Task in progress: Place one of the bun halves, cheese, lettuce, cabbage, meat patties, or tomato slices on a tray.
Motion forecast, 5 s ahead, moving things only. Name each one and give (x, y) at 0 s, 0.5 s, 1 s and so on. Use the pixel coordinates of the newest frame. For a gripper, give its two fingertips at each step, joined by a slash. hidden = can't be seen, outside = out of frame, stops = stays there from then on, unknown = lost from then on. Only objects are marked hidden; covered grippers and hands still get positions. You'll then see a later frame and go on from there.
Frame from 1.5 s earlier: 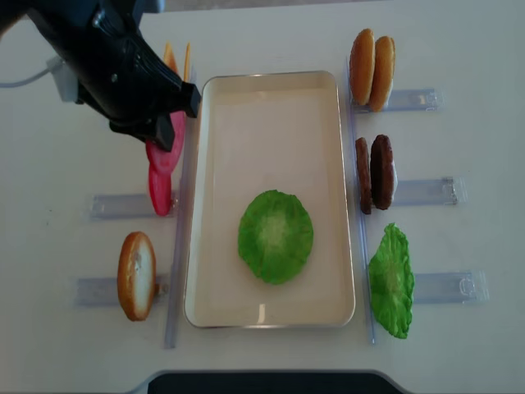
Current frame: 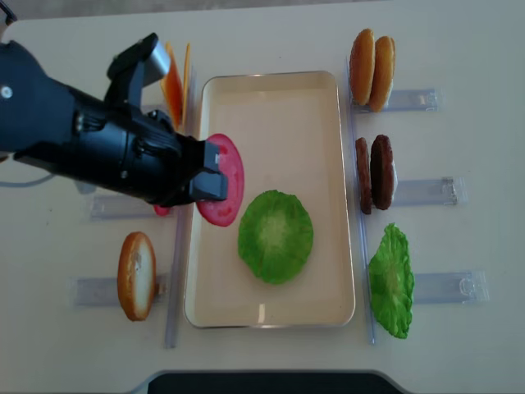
red tomato slice: (220, 180) (272, 187) (271, 216) (275, 220) (280, 219) (283, 224) (280, 227) (270, 235) stops
black robot gripper: (226, 188)/(217, 190) (277, 194)/(268, 196) (276, 223)/(267, 224) (280, 226)/(271, 227) (285, 225)/(276, 226) (288, 223)/(276, 227) (290, 225)/(272, 231) (281, 234)/(253, 245) (250, 216)/(223, 227) (185, 172)/(151, 177) (89, 147)/(48, 150)

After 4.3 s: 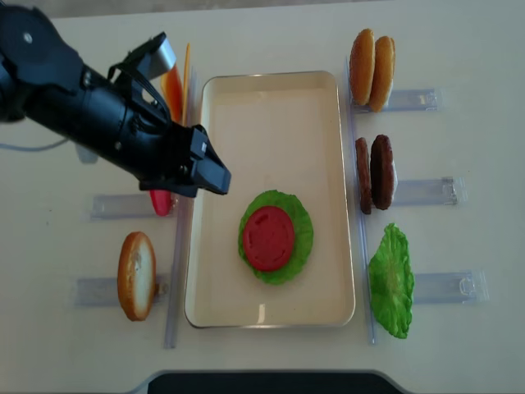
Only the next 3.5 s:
black robot gripper: (227, 185)/(197, 192) (109, 148)/(68, 151) (59, 149)/(19, 153) (47, 188)/(10, 194) (14, 308)/(2, 313) outside outside outside

